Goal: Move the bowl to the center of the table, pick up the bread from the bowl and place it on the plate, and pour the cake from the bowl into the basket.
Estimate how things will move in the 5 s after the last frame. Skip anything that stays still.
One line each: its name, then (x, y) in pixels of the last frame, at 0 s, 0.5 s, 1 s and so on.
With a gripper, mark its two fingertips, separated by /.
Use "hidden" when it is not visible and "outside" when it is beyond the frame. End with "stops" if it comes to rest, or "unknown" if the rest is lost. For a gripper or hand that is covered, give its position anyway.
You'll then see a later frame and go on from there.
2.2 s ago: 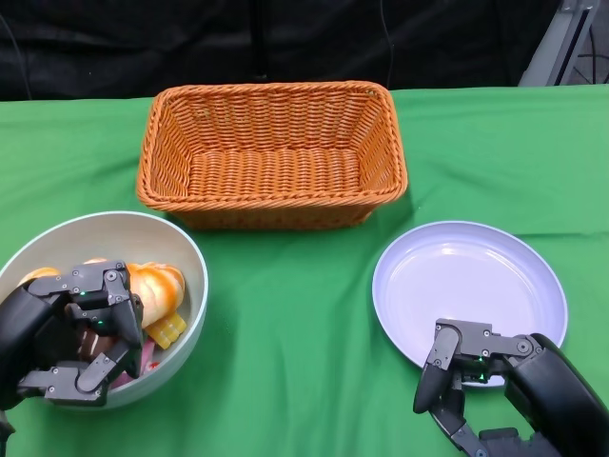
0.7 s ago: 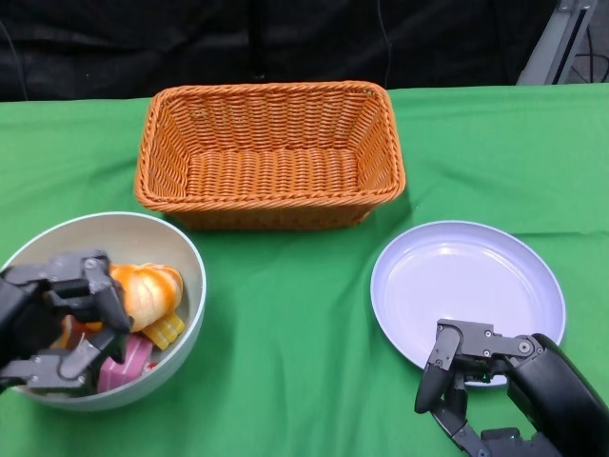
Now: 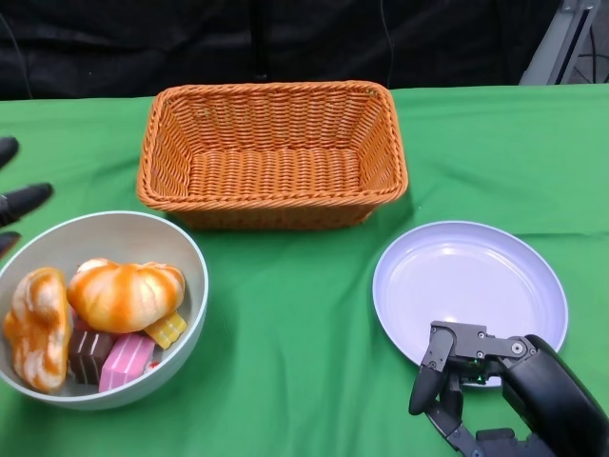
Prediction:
pale gray bowl: (98, 310) (98, 310) (98, 310) (104, 312) (113, 314) (144, 319) (189, 324) (240, 324) (276, 324) (273, 325) (271, 326)
round striped bread bun: (126, 296) (126, 296) (126, 296) (132, 297) (141, 299) (168, 304) (205, 307) (248, 306) (277, 306) stops
ring-shaped bread: (38, 329) (38, 329) (38, 329) (47, 332) (59, 336) (95, 346) (144, 353) (200, 353) (242, 355) (240, 357) (237, 358)
yellow cake slice: (160, 324) (160, 324) (160, 324) (166, 323) (176, 322) (202, 324) (238, 325) (276, 323) (303, 321) stops
pink striped cake slice: (127, 363) (127, 363) (127, 363) (136, 364) (151, 365) (187, 370) (235, 374) (286, 372) (322, 369) stops
chocolate cake slice: (90, 356) (90, 356) (90, 356) (99, 358) (111, 362) (145, 369) (193, 375) (245, 374) (284, 372) stops
left gripper: (19, 236)/(51, 189) outside outside outside (8, 312)/(39, 249) (37, 328)/(63, 261) (82, 341)/(100, 272) (135, 343)/(142, 276) (175, 348)/(172, 284) (138, 319)/(144, 271) (102, 289)/(117, 259)
right gripper: (426, 405)/(413, 412) (424, 403)/(410, 411) (422, 402)/(406, 409) (419, 400)/(404, 408) (415, 398)/(401, 406) (413, 395)/(399, 403) (411, 394)/(396, 402) (409, 394)/(393, 402) (407, 393)/(392, 401) (412, 392)/(395, 397) (417, 390)/(399, 393)

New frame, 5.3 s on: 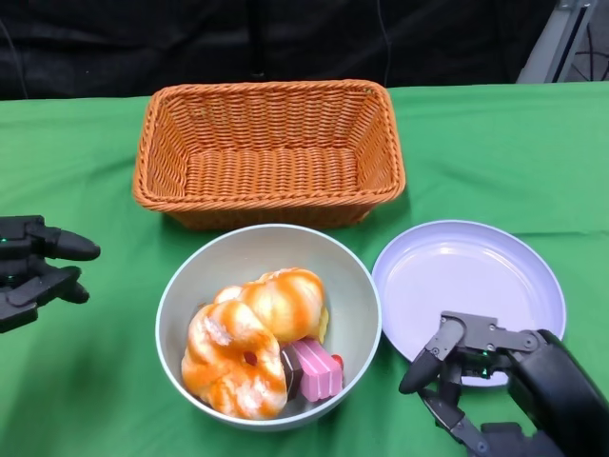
round striped bread bun: (272, 308) (272, 308) (272, 308) (272, 308) (272, 308) (268, 308) (265, 309) (281, 303) (309, 294) (346, 286) (416, 288)
ring-shaped bread: (236, 359) (236, 359) (236, 359) (236, 359) (235, 358) (229, 352) (222, 347) (219, 344) stops
yellow cake slice: (301, 322) (301, 322) (301, 322) (301, 322) (301, 322) hidden hidden hidden hidden (290, 315) (290, 315)
pink striped cake slice: (318, 369) (318, 369) (318, 369) (318, 369) (317, 369) (312, 369) (307, 368) stops
chocolate cake slice: (281, 372) (281, 372) (281, 372) (281, 372) (279, 372) (272, 371) (265, 371) stops
left gripper: (80, 271)/(100, 251) (93, 268)/(106, 258) (104, 272)/(120, 266) (110, 279)/(126, 275) (111, 285)/(126, 280) (112, 287)/(127, 283) (114, 290)/(129, 286) (117, 289)/(132, 285) (122, 287)/(137, 283) stops
right gripper: (421, 389)/(401, 390) (387, 404)/(342, 332) (337, 371)/(290, 284) (314, 355)/(277, 273) (300, 341)/(264, 257) (288, 340)/(255, 265) (275, 339)/(246, 274) (290, 337)/(263, 271) (324, 334)/(298, 261) (364, 332)/(340, 253) (432, 336)/(410, 258)

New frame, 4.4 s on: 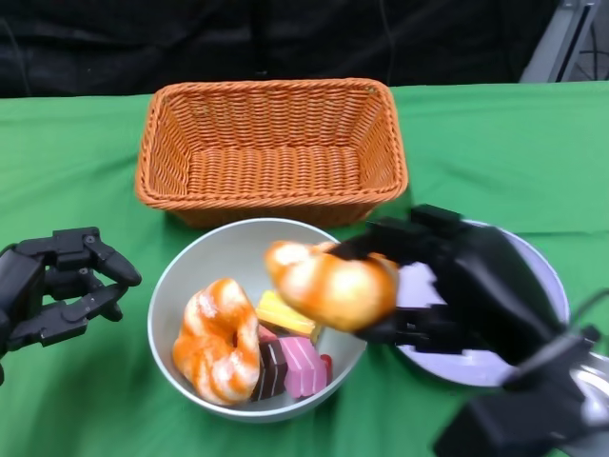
round striped bread bun: (332, 286) (402, 288) (464, 280) (458, 288) (452, 308) (449, 320) stops
left gripper: (127, 286)/(141, 281) (125, 285)/(139, 280) (120, 288)/(133, 283) (118, 287)/(131, 281) (117, 287)/(131, 281) (118, 287)/(131, 281) (120, 288)/(133, 282) (122, 289)/(136, 283) (125, 288)/(138, 282) (125, 287)/(138, 281) (108, 271)/(122, 265)
right gripper: (350, 331)/(325, 252) (419, 335)/(396, 257) (472, 323)/(458, 253) (469, 320)/(446, 258) (467, 335)/(442, 284) (448, 346)/(418, 294) (402, 351)/(365, 283) (357, 357)/(311, 271) (307, 364)/(257, 271) (302, 367)/(252, 275) (270, 357)/(222, 272)

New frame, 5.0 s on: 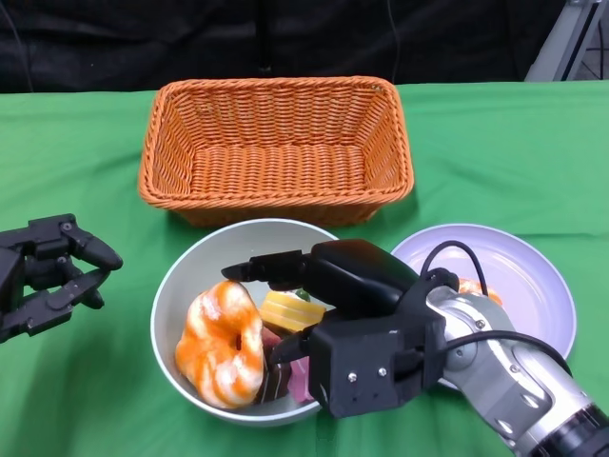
pale gray bowl: (260, 321) (260, 321) (260, 321) (260, 321) (255, 322) (251, 323) (248, 324) (248, 324) (246, 324) (240, 326) (242, 328)
ring-shaped bread: (217, 343) (217, 343) (217, 343) (217, 343) (218, 349) (220, 355) (220, 357) (220, 358) (218, 361) (212, 367) (209, 361)
yellow cake slice: (290, 315) (290, 315) (290, 315) (290, 315) (284, 314) (279, 314) (275, 313) (275, 313) (272, 314) (266, 315) (268, 317)
left gripper: (108, 271)/(122, 265) (106, 271)/(120, 265) (104, 271)/(118, 265) (102, 271)/(116, 265) stops
right gripper: (270, 357)/(222, 272) (267, 356)/(218, 269) (263, 356)/(214, 265) (260, 355)/(210, 262) (264, 367)/(210, 272) (268, 379)/(209, 283) (268, 384)/(207, 285) (269, 383)/(205, 289) (265, 376)/(201, 296) (253, 359)/(192, 306) (249, 350)/(195, 304)

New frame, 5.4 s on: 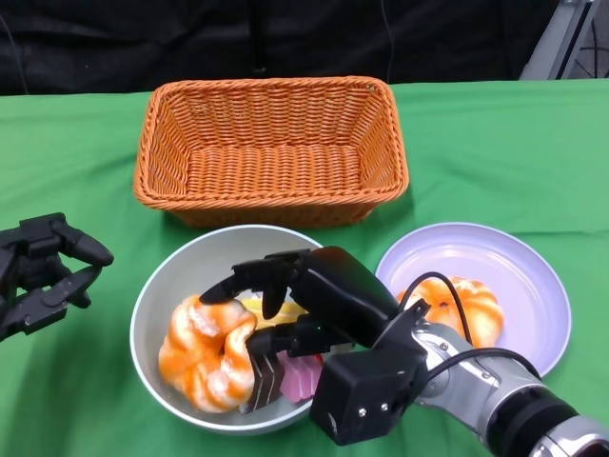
ring-shaped bread: (207, 353) (214, 316) (243, 285) (314, 264) (390, 255) (460, 252) (498, 263) (491, 272) (494, 271) (498, 272) (505, 266)
left gripper: (100, 268)/(113, 260) (100, 268)/(113, 261) (100, 268)/(114, 260) (99, 268)/(112, 260) (95, 267)/(108, 259) (92, 265)/(104, 258) (89, 265)/(102, 257) (88, 265)/(101, 257) stops
right gripper: (246, 344)/(200, 300) (253, 312)/(211, 263) (286, 286)/(245, 235) (359, 273)/(320, 221) (433, 271)/(399, 216) (497, 272)/(471, 214) (531, 285)/(516, 225) (528, 291)/(509, 235) (535, 291)/(517, 222) (543, 293)/(527, 218) (551, 296)/(537, 220)

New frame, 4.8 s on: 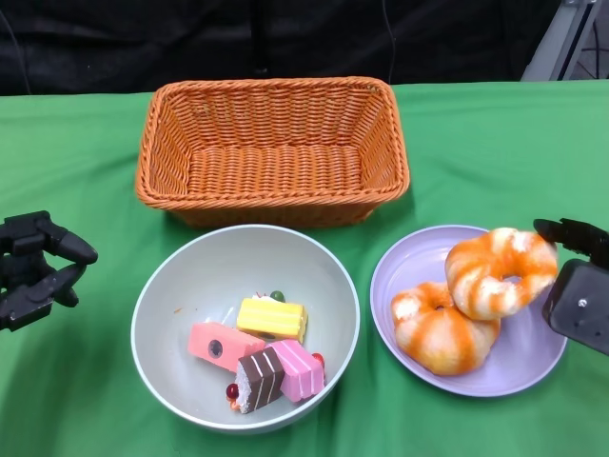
pale gray bowl: (245, 329) (245, 329) (245, 329) (245, 329) (245, 329) (245, 329) (245, 329) (237, 324) (229, 316) (232, 305) (241, 286)
ring-shaped bread: (501, 273) (504, 253) (481, 228) stops
yellow cake slice: (271, 318) (271, 318) (271, 318) (271, 318) (271, 318) (271, 318) (271, 318) (269, 314) (266, 308) (266, 298) (269, 282)
pink striped cake slice: (299, 370) (299, 370) (299, 370) (299, 370) (299, 370) (299, 370) (299, 370) (292, 363) (286, 351) (292, 334) (302, 303)
chocolate cake slice: (257, 380) (257, 380) (257, 380) (257, 380) (257, 380) (257, 380) (257, 380) (252, 374) (248, 363) (255, 344) (271, 313)
salmon-red cake slice: (226, 347) (226, 347) (226, 347) (226, 347) (226, 347) (226, 347) (226, 347) (223, 344) (221, 340) (226, 333) (238, 320)
left gripper: (85, 266)/(97, 258) (84, 266)/(96, 258) (84, 266)/(96, 258) (85, 268)/(97, 260) (103, 279)/(119, 253) (112, 339)/(151, 277) (114, 420)/(185, 325) (144, 403)/(201, 350) (163, 393)/(209, 368) (179, 389)/(214, 363) (197, 383)/(215, 335)
right gripper: (549, 298)/(534, 224) (555, 290)/(543, 211) (563, 276)/(554, 185) (547, 264)/(539, 167) (486, 249)/(469, 207) (474, 257)/(456, 244) (477, 264)/(464, 256) (483, 260)/(470, 251) (488, 259)/(474, 249) stops

